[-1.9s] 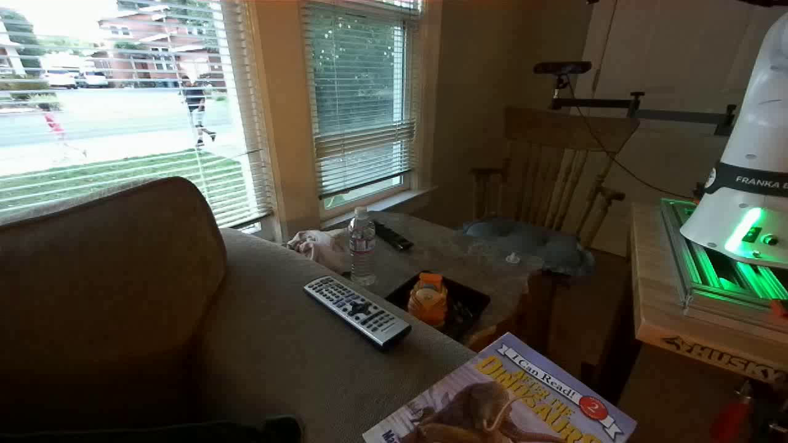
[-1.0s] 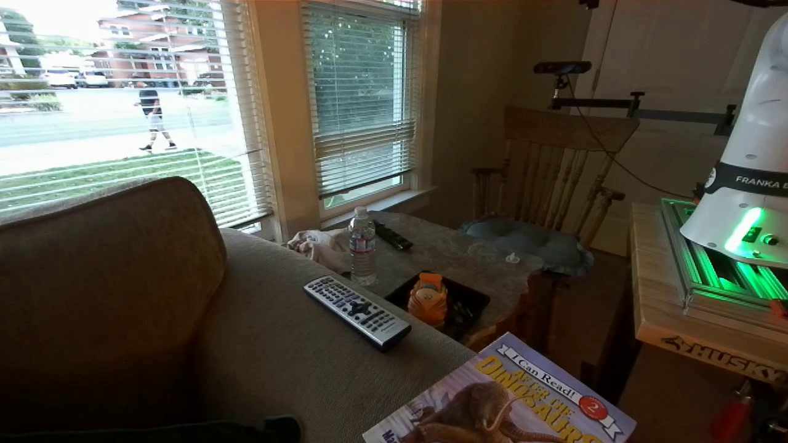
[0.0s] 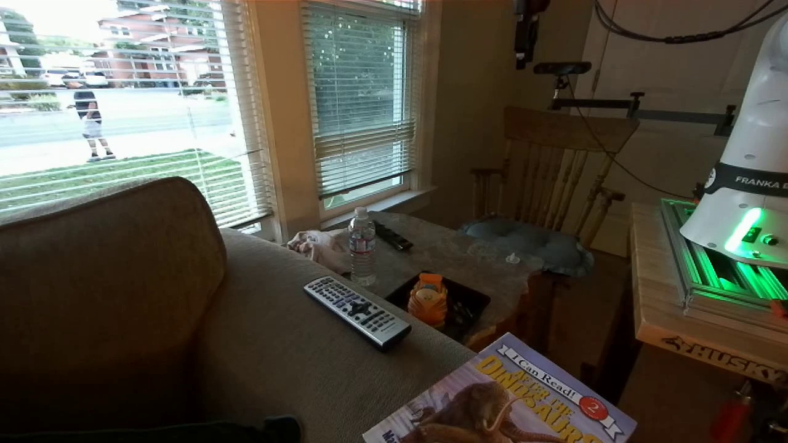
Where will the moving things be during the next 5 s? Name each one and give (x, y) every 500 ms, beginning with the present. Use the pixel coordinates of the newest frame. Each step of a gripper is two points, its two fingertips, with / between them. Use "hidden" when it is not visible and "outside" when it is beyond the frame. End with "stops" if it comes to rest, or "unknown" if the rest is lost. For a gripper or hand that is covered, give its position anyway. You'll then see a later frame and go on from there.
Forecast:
gripper: (528, 61)/(520, 68) (528, 70)/(519, 75) (522, 71)/(513, 76) (479, 86)/(470, 93) (451, 110)/(443, 118) (443, 124)/(437, 133) (442, 124)/(435, 132) (420, 131)/(415, 140) (392, 149)/(391, 159) (386, 154)/(385, 164) (392, 159)/(387, 170)

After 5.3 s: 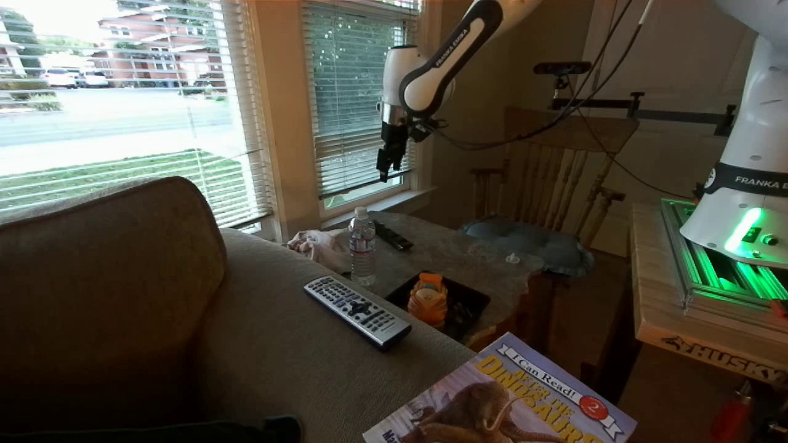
gripper: (396, 170)/(384, 181) (399, 179)/(384, 188) (405, 184)/(387, 192) (406, 198)/(387, 204) (403, 198)/(384, 204) (402, 195)/(384, 200) (396, 189)/(377, 191) (392, 203)/(373, 205) (393, 211)/(374, 213) stops

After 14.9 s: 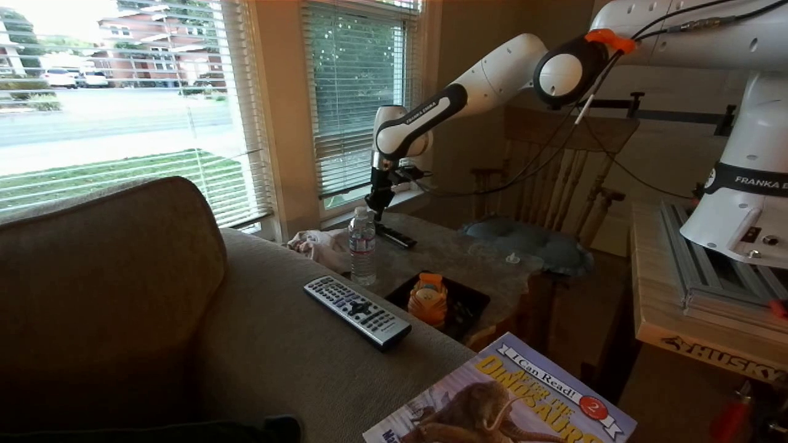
gripper: (379, 220)/(378, 220) (373, 204)/(364, 207) (391, 209)/(372, 215) (395, 215)/(374, 222) (398, 225)/(377, 233) (395, 225)/(375, 233) (404, 233)/(384, 243) (411, 237)/(391, 247) (419, 242)/(397, 254) (422, 237)/(401, 251) (415, 241)/(403, 249)

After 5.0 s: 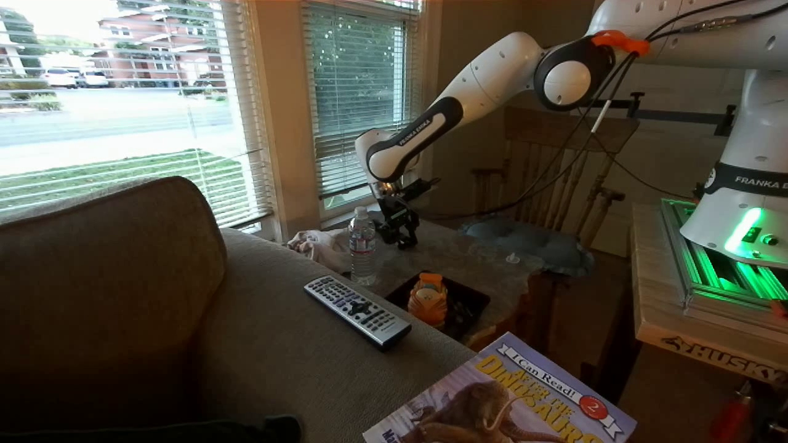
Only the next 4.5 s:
black remote control: (392, 234) (380, 230) (368, 226) (364, 219) (390, 205) (406, 203) (409, 204) (425, 191) (448, 172) (455, 170)
gripper: (415, 241)/(403, 249) (407, 241)/(396, 249) (381, 240)/(369, 246) (388, 225)/(375, 229) (420, 207)/(406, 209) (435, 201)/(420, 202) (435, 202)/(421, 202) (455, 183)/(442, 178) (482, 147)/(467, 139) (480, 143)/(461, 137)

